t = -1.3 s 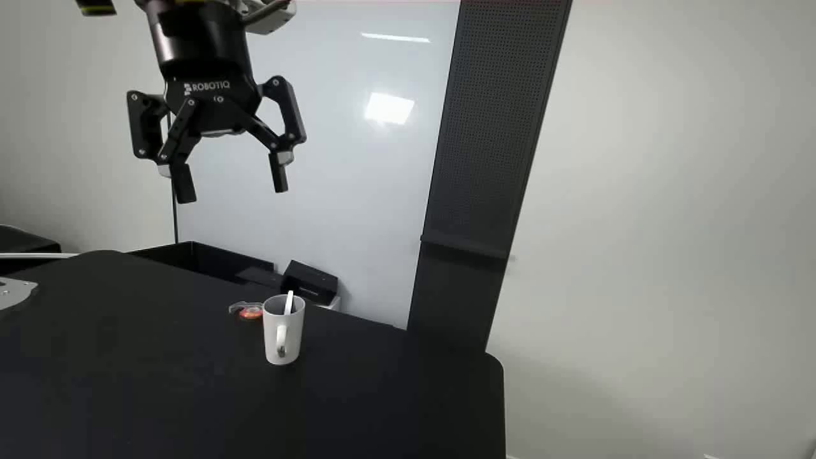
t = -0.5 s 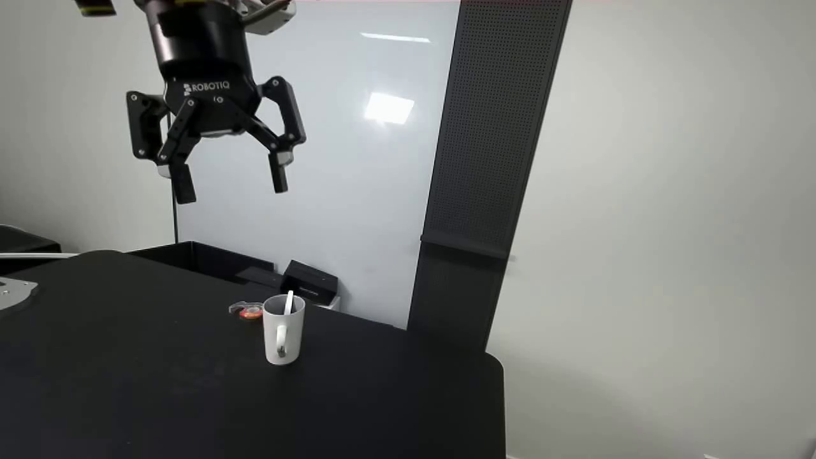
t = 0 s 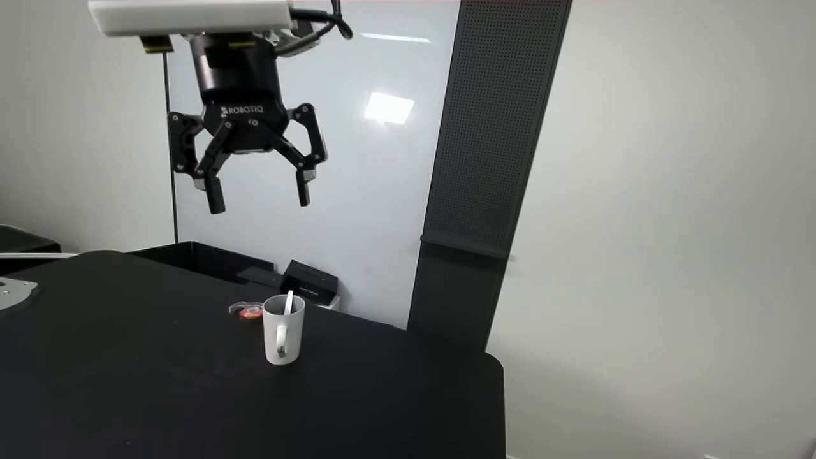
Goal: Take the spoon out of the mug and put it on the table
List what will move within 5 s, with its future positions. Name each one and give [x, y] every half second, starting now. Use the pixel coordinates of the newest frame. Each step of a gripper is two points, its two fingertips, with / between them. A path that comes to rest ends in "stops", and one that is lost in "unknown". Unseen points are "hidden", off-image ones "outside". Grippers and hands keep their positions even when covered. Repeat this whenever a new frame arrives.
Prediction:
black two-finger gripper: [218, 212]/[305, 205] [245, 218]/[319, 214] [273, 225]/[333, 222] [297, 231]/[346, 230] [284, 230]/[330, 233] [283, 235]/[329, 238] [279, 248]/[323, 250] [273, 263]/[318, 265] [272, 271]/[317, 274] [267, 279]/[312, 282] [264, 285]/[308, 289]

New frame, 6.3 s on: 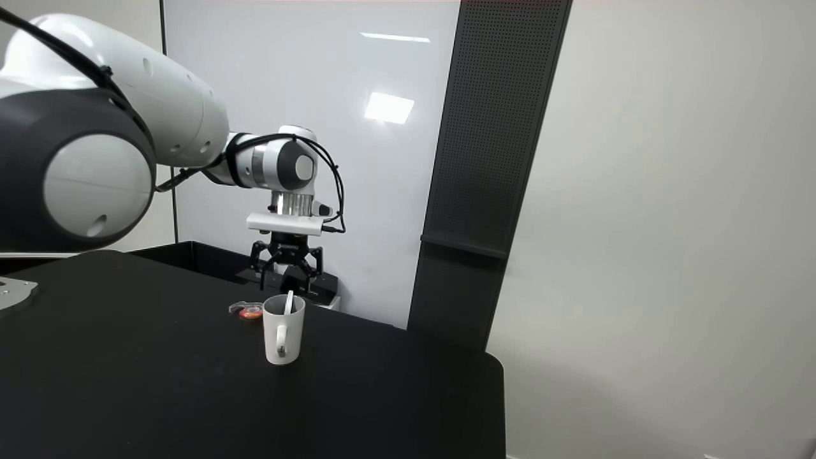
white plastic spoon: [284, 325] [284, 325] [284, 325] [283, 318] [282, 296] [281, 275] [277, 251] [261, 258] [240, 289] [224, 318] [209, 344]
black two-finger gripper: [261, 289]/[307, 292] [268, 293]/[301, 295] [279, 296]/[291, 297] [283, 290]/[288, 290] [281, 268]/[286, 268] [280, 245]/[285, 245] [274, 222]/[279, 222] [260, 228]/[266, 228] [242, 257]/[248, 258] [228, 283]/[235, 285] [216, 308]/[222, 310]

